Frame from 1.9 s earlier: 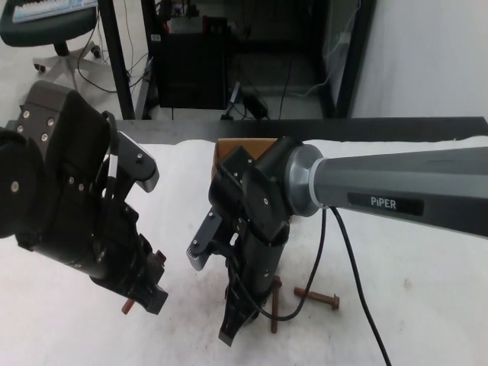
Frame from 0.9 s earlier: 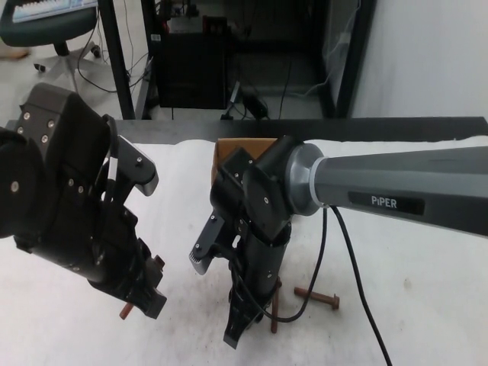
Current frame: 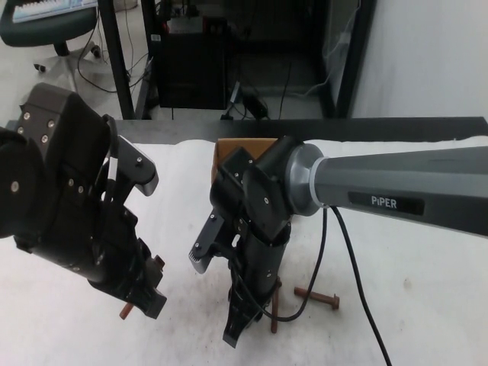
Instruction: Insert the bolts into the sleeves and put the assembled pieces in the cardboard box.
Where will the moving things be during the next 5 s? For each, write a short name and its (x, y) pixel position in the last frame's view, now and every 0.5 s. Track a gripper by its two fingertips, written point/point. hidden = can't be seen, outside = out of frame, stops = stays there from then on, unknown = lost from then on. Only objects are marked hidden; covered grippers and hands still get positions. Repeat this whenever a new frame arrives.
rusty bolt: (142, 287) (142, 287) (142, 287) (142, 287) (150, 183) (184, 98) (216, 137) (215, 126) (215, 123) (216, 125) (216, 128)
black sleeve: hidden hidden hidden hidden (243, 208) (245, 180) (240, 240) (240, 198) (229, 192) (226, 187) (226, 187)
left gripper: (156, 278)/(146, 268) (156, 277)/(146, 268) (156, 277)/(146, 268) (156, 277)/(146, 268) (158, 174)/(150, 165) (191, 82)/(181, 72) (221, 123)/(213, 113) (220, 111)/(211, 101) (220, 108)/(211, 98) (221, 110)/(212, 99) (221, 113)/(213, 102)
right gripper: (254, 322)/(234, 296) (251, 317)/(232, 293) (249, 314)/(234, 294) (249, 314)/(237, 297) (246, 256)/(238, 243) (242, 190)/(243, 175) (238, 258)/(240, 238) (235, 214)/(241, 194) (222, 209)/(230, 188) (219, 204)/(227, 183) (218, 205)/(227, 184)

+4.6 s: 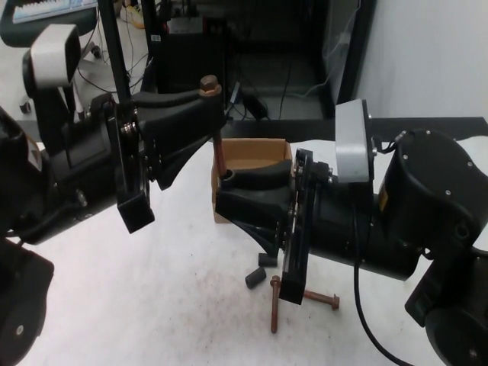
rusty bolt: (216, 126) (216, 128) (219, 134) (225, 144) (230, 165) (243, 176) (258, 183) (255, 146) (254, 175) (242, 186) (231, 197)
black sleeve: (226, 185) (226, 188) (225, 189) (225, 190) (229, 187) (242, 180) (258, 172) (254, 137) (252, 165) (241, 180) (230, 194)
left gripper: (221, 111)/(213, 100) (221, 113)/(213, 102) (225, 120)/(217, 108) (233, 132)/(225, 120) (237, 155)/(230, 142) (220, 137)/(213, 125) (198, 109)/(191, 97) (193, 130)/(188, 120) (190, 166)/(185, 156) (191, 183)/(187, 172) (193, 200)/(188, 189)
right gripper: (219, 202)/(227, 181) (218, 206)/(227, 185) (217, 207)/(226, 185) (217, 207)/(226, 186) (222, 203)/(229, 182) (235, 192)/(242, 175) (250, 180)/(256, 166) (248, 143)/(255, 132) (246, 169)/(255, 161) (246, 154)/(261, 148) (246, 139)/(267, 134)

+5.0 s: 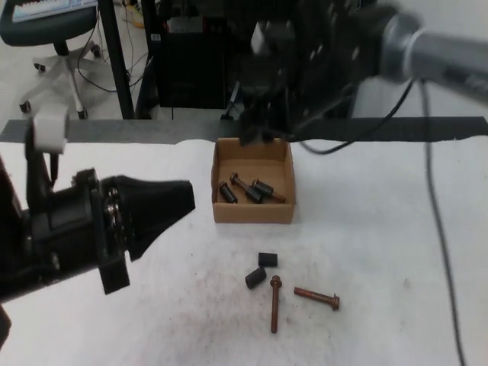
black sleeve: (255, 278) (255, 278) (255, 278) hidden hidden hidden hidden hidden hidden hidden (152, 220)
left gripper: (193, 200)/(188, 189) (217, 235)/(209, 224) (240, 271)/(230, 259) (257, 283)/(244, 269) (261, 286)/(247, 271) (260, 285)/(249, 271) (260, 278)/(250, 266) (261, 263)/(251, 252) (262, 249)/(252, 238) (214, 242)/(204, 231) (167, 235)/(156, 223)
right gripper: (246, 139)/(267, 134) (294, 177)/(306, 170) (342, 216)/(345, 206) (354, 244)/(356, 233) (361, 265)/(363, 253) (363, 274)/(364, 261) (363, 273)/(364, 260) (362, 270)/(363, 258) (361, 268)/(362, 255) (322, 268)/(329, 260) (282, 268)/(296, 265)

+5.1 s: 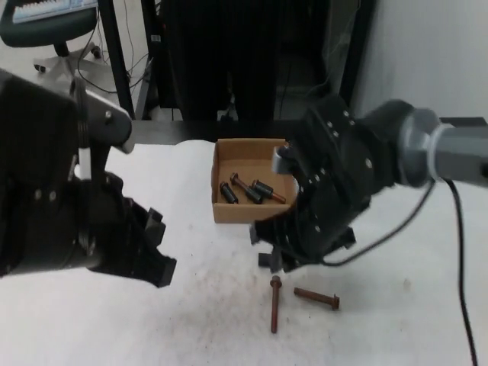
black sleeve: (152, 220) (152, 239) (154, 228) (154, 227) (154, 226) (154, 226) (155, 227) (156, 229) (158, 220) (170, 165) (194, 184)
long rusty bolt: (275, 304) (275, 304) (275, 304) (275, 304) (273, 304) (274, 304) (273, 304) (271, 302) (269, 263) (264, 76) (257, 44)
left gripper: (158, 233)/(146, 222) (158, 252)/(146, 240) (161, 241)/(149, 230) (161, 240)/(149, 229) (161, 240)/(149, 229) (161, 240)/(149, 229) (161, 241)/(149, 229) (162, 242)/(150, 231) (165, 233)/(152, 221) (178, 175)/(164, 166) (202, 195)/(190, 183)
right gripper: (274, 268)/(289, 266) (272, 271)/(284, 271) (267, 292)/(280, 290) (269, 284)/(281, 282) (267, 289)/(280, 288) (267, 304)/(280, 303) (266, 305)/(278, 304) (264, 300)/(275, 298) (262, 297)/(272, 294) outside outside

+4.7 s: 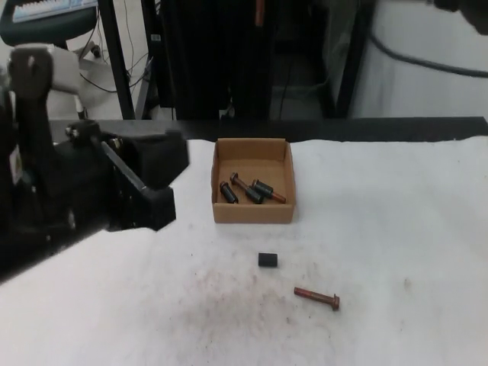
black sleeve: (175, 143) (207, 211) (229, 244) (233, 218) (233, 217) (231, 211) (231, 207) stops
long rusty bolt: (262, 2) (253, 72) (248, 127) (248, 141) (247, 134) (234, 145) (232, 146) (237, 142) (234, 160) (230, 178) (229, 195)
left gripper: (184, 153)/(169, 144) (214, 224)/(204, 209) (235, 261)/(229, 240) (238, 235)/(232, 213) (238, 233)/(232, 211) (237, 228)/(231, 206) (237, 225)/(230, 203) stops
right gripper: outside outside (246, 112)/(251, 94) (246, 126)/(250, 110) (244, 119)/(249, 104) (231, 133)/(236, 116) (229, 134)/(233, 117) (234, 129)/(239, 113) (230, 149)/(235, 132) (226, 170)/(230, 152) (223, 185)/(225, 164)

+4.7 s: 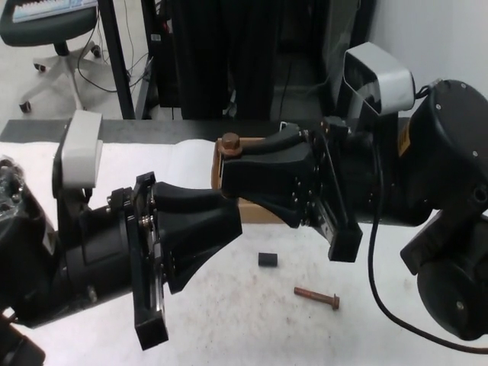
black sleeve: (230, 204) (230, 206) (230, 208) (231, 212) (230, 220) (235, 188) (241, 146) (248, 167) (248, 187) (246, 193) (246, 195)
long rusty bolt: (229, 185) (229, 201) (229, 216) (229, 224) (228, 233) (233, 199) (238, 155) (244, 175) (245, 194) (243, 198) (243, 199)
left gripper: (236, 221)/(230, 200) (237, 222)/(230, 201) (237, 223)/(230, 202) (238, 225)/(231, 205) (237, 231)/(230, 214) (241, 196)/(233, 183) (246, 150)/(237, 142) (253, 170)/(242, 163) (257, 184)/(241, 175) (261, 172)/(248, 160) (283, 223)/(283, 199)
right gripper: (224, 178)/(229, 159) (223, 190)/(223, 167) (221, 203)/(217, 174) (234, 173)/(229, 149) (264, 103)/(267, 87) (280, 137)/(283, 125) (293, 198)/(294, 188) (306, 223)/(307, 214) (310, 232)/(311, 222) (321, 225)/(321, 215) (372, 192)/(373, 181)

